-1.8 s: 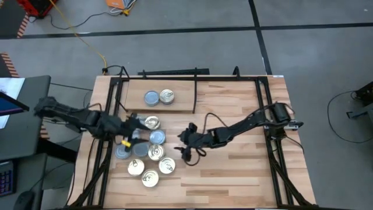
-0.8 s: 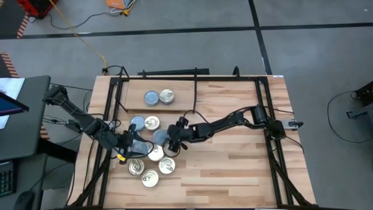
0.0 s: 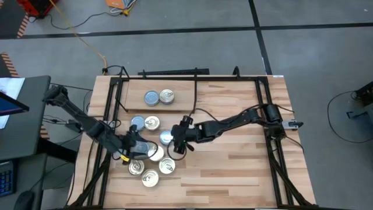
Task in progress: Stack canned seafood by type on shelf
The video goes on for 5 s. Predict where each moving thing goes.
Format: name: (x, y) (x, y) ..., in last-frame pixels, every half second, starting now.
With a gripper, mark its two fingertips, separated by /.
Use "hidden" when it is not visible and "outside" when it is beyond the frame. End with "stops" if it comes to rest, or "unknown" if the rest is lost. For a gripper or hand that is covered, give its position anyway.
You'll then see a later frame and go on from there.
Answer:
robot's left gripper: (149, 142)/(147, 153) (154, 138)/(154, 150) (151, 150)/(147, 162) (151, 151)/(147, 163) (150, 154)/(145, 165) (150, 153)/(146, 164) (143, 154)/(138, 165) (146, 143)/(145, 153) (152, 143)/(151, 153) (150, 136)/(150, 146) (152, 137)/(152, 147)
robot's right gripper: (172, 140)/(176, 128) (168, 138)/(172, 128) (165, 136)/(171, 125) (165, 136)/(172, 126) (160, 131)/(166, 120) (164, 135)/(170, 124) (165, 140)/(170, 128) (166, 141)/(171, 129) (170, 144)/(174, 133) (164, 146)/(168, 134) (170, 146)/(174, 135)

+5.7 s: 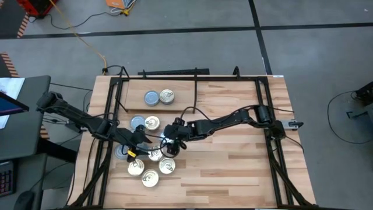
robot's left gripper: (153, 143)/(150, 153) (153, 141)/(152, 151) (151, 130)/(151, 140) (154, 133)/(153, 144) (153, 137)/(153, 147) (154, 135)/(153, 145) (154, 135)/(153, 146) (154, 136)/(153, 146) (156, 134)/(155, 145) (154, 129)/(154, 139) (157, 125)/(157, 134)
robot's right gripper: (165, 144)/(168, 132) (164, 147)/(167, 135) (170, 151)/(172, 136) (168, 148)/(170, 134) (167, 146)/(169, 132) (167, 147)/(169, 133) (167, 148)/(169, 134) (167, 148)/(169, 134) (166, 149)/(167, 134) (173, 147)/(174, 133) (175, 145)/(177, 131)

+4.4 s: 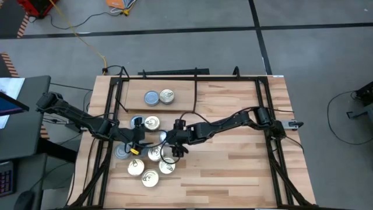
blue seafood can: (167, 138) (167, 138) (167, 138) (167, 138) (167, 138) (166, 137) hidden (204, 127) hidden hidden hidden
robot's left gripper: (154, 131)/(154, 142) (157, 126)/(157, 135) (160, 125)/(160, 134) (162, 126)/(162, 136) (163, 127)/(162, 136) (164, 128)/(163, 137) (162, 128)/(162, 137) (158, 129)/(158, 138) (154, 131)/(154, 140) (156, 135)/(155, 144) (155, 139)/(153, 149)
robot's right gripper: (170, 147)/(172, 132) (175, 144)/(177, 130) (174, 144)/(175, 130) (171, 145)/(174, 132) (168, 142)/(171, 129) (159, 136)/(162, 122) (169, 135)/(172, 121) (198, 133)/(201, 121) (197, 134)/(201, 124) (182, 145)/(185, 133) (184, 139)/(189, 127)

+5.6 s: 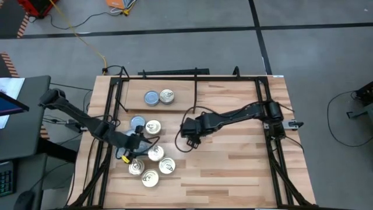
blue seafood can: hidden (192, 133) (192, 132) (194, 132) (197, 129) (201, 125) hidden hidden hidden (180, 135) (174, 134)
robot's left gripper: (152, 144)/(149, 155) (151, 148)/(147, 159) (150, 148)/(146, 159) (147, 146)/(143, 156) (147, 146)/(143, 156) (147, 146)/(142, 156) (146, 145)/(142, 156) (147, 139)/(146, 149) (147, 137)/(145, 147) (148, 134)/(147, 145) (157, 127)/(157, 140)
robot's right gripper: (193, 136)/(199, 125) (197, 133)/(204, 125) (200, 131)/(204, 126) (202, 130)/(203, 128) (206, 130)/(207, 129) (210, 127)/(211, 127) (208, 128)/(210, 125) (197, 134)/(206, 126) (196, 130)/(204, 123) (194, 132)/(197, 128) (172, 136)/(174, 129)

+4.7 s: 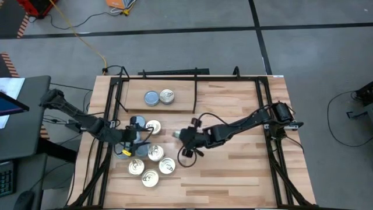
blue seafood can: (180, 135) (170, 132) (170, 134) (169, 135) (165, 133) (157, 127) (149, 121) (145, 109) (138, 103) (136, 99) (147, 94)
robot's left gripper: (151, 131)/(151, 142) (159, 124)/(160, 138) (165, 126)/(164, 138) (166, 131)/(165, 137) (165, 129)/(165, 136) (154, 122)/(154, 128) (146, 119)/(147, 125) (140, 107)/(142, 113) (129, 106)/(131, 111) (134, 96)/(135, 101) (143, 88)/(143, 94)
robot's right gripper: (181, 136)/(182, 131) (171, 135)/(172, 129) (167, 137)/(168, 131) (165, 137)/(166, 130) (163, 138)/(165, 128) (158, 133)/(162, 117) (173, 128)/(179, 115) (172, 129)/(179, 118) (165, 136)/(171, 123) stops

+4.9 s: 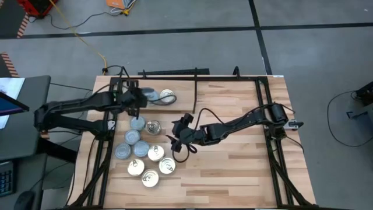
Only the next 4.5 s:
robot's left gripper: (142, 90)/(142, 95) (145, 91)/(145, 96) (146, 93)/(146, 100) (148, 92)/(149, 101) (155, 132)/(153, 142) (150, 160)/(146, 171) (154, 153)/(151, 164) (148, 157)/(143, 167) (150, 154)/(145, 165) (146, 150)/(142, 160)
robot's right gripper: (167, 135)/(173, 122) (168, 134)/(174, 122) (167, 135)/(173, 122) (167, 135)/(173, 122) (175, 129)/(182, 117) (169, 120)/(178, 112) (167, 119)/(175, 109) (160, 125)/(168, 115) (160, 128)/(166, 119) (168, 134)/(174, 124)

